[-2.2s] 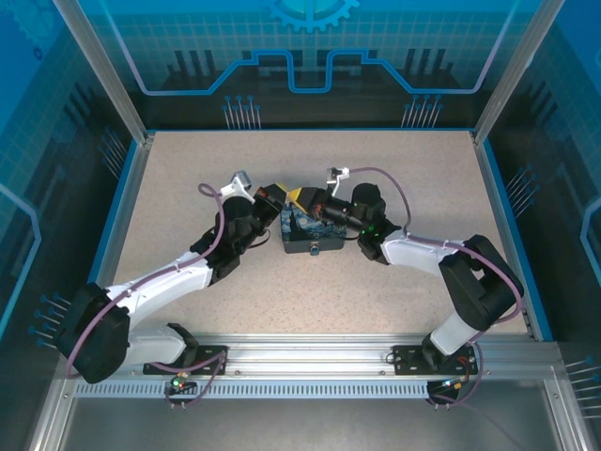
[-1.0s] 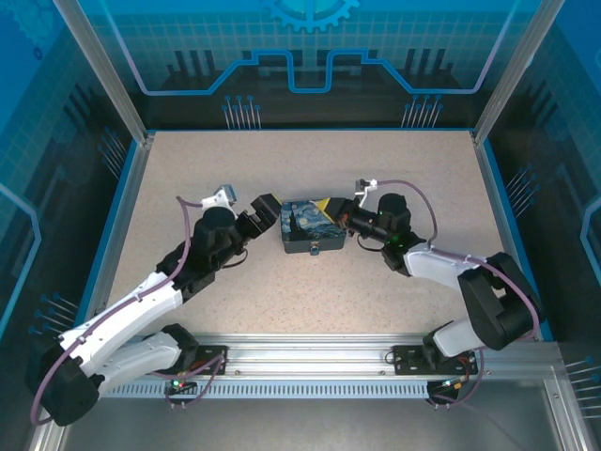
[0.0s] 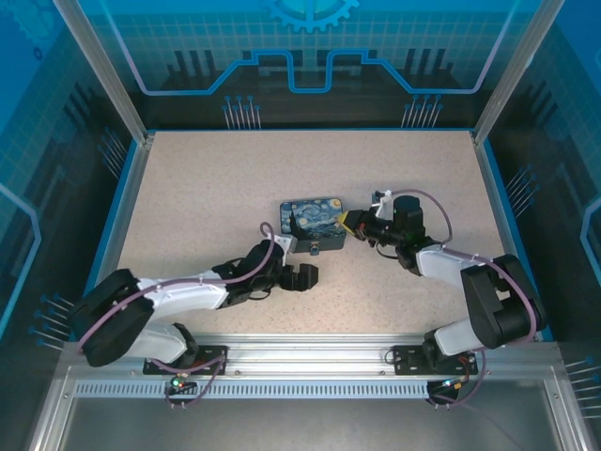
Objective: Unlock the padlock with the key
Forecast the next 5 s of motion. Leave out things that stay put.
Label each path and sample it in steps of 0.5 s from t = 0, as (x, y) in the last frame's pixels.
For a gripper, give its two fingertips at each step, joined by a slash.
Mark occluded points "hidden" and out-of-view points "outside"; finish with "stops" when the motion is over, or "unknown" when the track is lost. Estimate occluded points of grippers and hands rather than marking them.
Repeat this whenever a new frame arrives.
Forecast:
blue Starry Night tin box: (313, 225) (314, 221) (316, 216) (319, 213) (324, 211) stops
robot's left gripper: (289, 268)/(315, 273) (300, 251)/(327, 257) (302, 242)/(329, 248) (319, 240)/(343, 246) (320, 236)/(342, 238) (326, 238)/(342, 239) (326, 235)/(339, 233) (328, 236)/(337, 234) (325, 238)/(333, 235) stops

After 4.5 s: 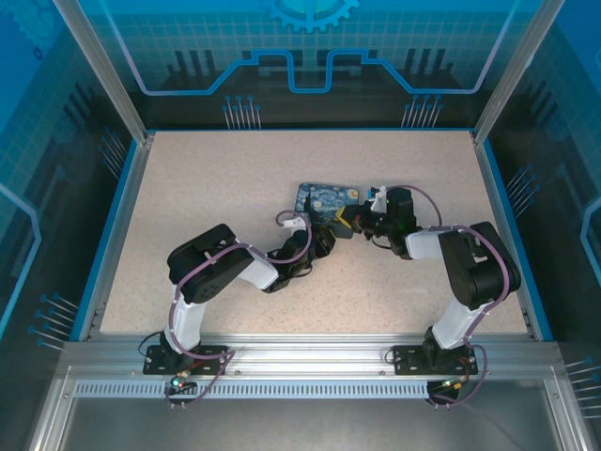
small silver key: (335, 216) (336, 216) (337, 215) (337, 215) (337, 215) (337, 215) (339, 204) (344, 208) (349, 223) (345, 226) (340, 226)
robot's left gripper: (324, 238)/(330, 235) (325, 237)/(329, 235) (328, 235)/(331, 234) (326, 238)/(337, 234) (325, 238)/(331, 236) (326, 238)/(329, 237) (332, 243)/(334, 242) (332, 239)/(333, 237) (331, 228)/(332, 226) (327, 228)/(328, 226) (319, 220)/(320, 219)
robot's right gripper: (338, 214)/(338, 214) (338, 214)/(338, 214) (339, 213)/(340, 213) (340, 213)/(340, 213) (340, 213)/(340, 213) (340, 214)/(340, 214) (342, 204)/(342, 204) (349, 204)/(349, 204) (354, 227)/(354, 227) (353, 233)/(353, 233) (343, 231)/(343, 231)

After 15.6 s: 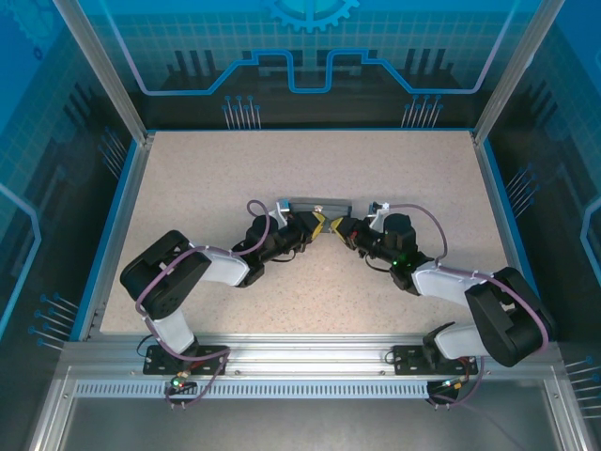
small silver key: (330, 223) (335, 227) (333, 233) (329, 236) (331, 232) (330, 234) (328, 233) (327, 233) (325, 230) stops
robot's right gripper: (334, 224)/(334, 224) (342, 228)/(342, 228) (340, 232)/(340, 232) (331, 237)/(331, 237) (335, 233)/(335, 233) (334, 235)/(334, 235) (332, 233)/(332, 233) (331, 233)/(331, 233) (330, 231)/(330, 231) stops

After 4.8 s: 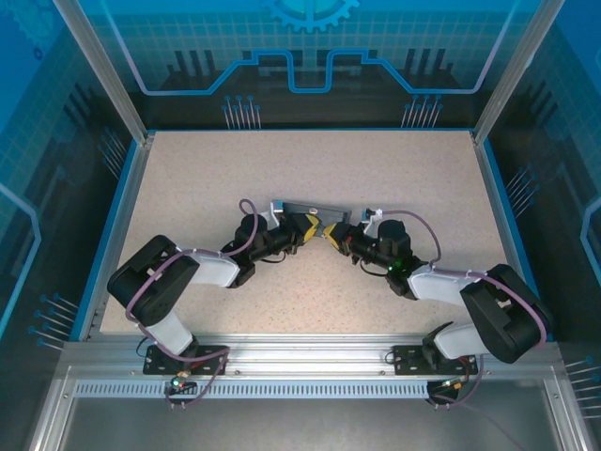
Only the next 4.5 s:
blue Starry Night tin box: (316, 219) (313, 220) (312, 219) (310, 218) (308, 215) (306, 210) (308, 212) (316, 216) stops
small padlock: (317, 221) (316, 222) (316, 221) (313, 219) (310, 218) (309, 218) (310, 223) (316, 233) (315, 233) (316, 227)
small silver key: (322, 230) (323, 230) (322, 228) (319, 225) (316, 221) (314, 220) (315, 226) (320, 236) (320, 236) (322, 230)
robot's right gripper: (326, 230)/(326, 230) (327, 230)/(327, 231) (326, 228)/(326, 228) (322, 224)/(322, 224) (317, 219)/(317, 219) (317, 220)/(317, 220) (317, 223)/(318, 227) (323, 221)/(333, 240) (329, 240)/(342, 241) (329, 238)/(340, 232)

